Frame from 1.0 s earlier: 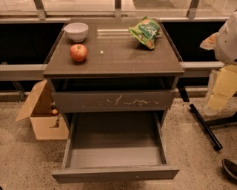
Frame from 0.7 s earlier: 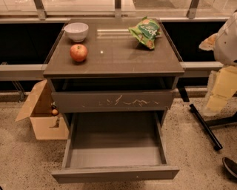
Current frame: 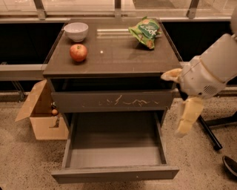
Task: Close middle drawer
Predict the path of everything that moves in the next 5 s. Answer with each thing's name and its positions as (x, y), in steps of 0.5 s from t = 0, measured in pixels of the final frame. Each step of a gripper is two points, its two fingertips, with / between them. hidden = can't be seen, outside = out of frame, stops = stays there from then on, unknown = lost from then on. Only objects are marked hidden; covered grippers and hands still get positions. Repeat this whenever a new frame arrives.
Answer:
robot gripper: (162, 77)/(179, 135) (152, 86)/(168, 142) (146, 98)/(162, 152) (143, 112)/(159, 165) (139, 125)/(156, 178) (136, 148)/(145, 179) (136, 162)/(138, 172) (138, 167)/(138, 172) (140, 174)/(141, 178) (141, 180)/(143, 183) (142, 181)/(144, 184)

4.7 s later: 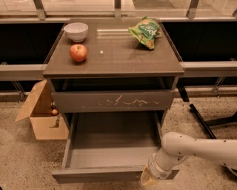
gray middle drawer: (115, 147) (115, 147) (115, 145) (115, 141) (115, 138) (115, 133) (115, 128) (115, 128) (115, 127) (115, 125) (115, 123)
robot gripper: (141, 181)/(143, 184) (143, 181)/(144, 184) (143, 176)/(147, 186) (143, 168)/(151, 188) (143, 160)/(156, 189) (143, 156)/(153, 187) (142, 153)/(150, 184) (142, 155)/(146, 168) (143, 151)/(144, 156) (143, 146)/(144, 149) (143, 142)/(144, 147)

